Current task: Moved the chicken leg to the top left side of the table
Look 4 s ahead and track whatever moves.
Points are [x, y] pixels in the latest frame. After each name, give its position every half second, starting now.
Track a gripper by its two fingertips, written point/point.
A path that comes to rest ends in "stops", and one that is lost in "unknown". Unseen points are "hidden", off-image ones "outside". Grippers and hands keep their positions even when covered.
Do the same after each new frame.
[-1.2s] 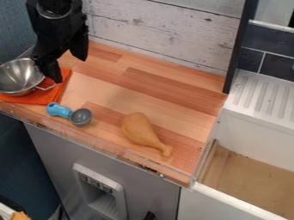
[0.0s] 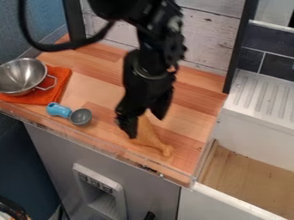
toy chicken leg: [143, 133] [141, 128] [139, 124] [135, 115] [119, 90] [104, 65] [93, 50] [90, 51] [87, 51]
black robot gripper: [133, 137]/[160, 119] [139, 141]/[161, 126] [145, 144]/[162, 133] [147, 141]/[159, 133] [132, 113]/[143, 105] [118, 84]/[127, 77] [107, 68]/[116, 59] [102, 70]/[113, 58] [96, 72]/[109, 57]

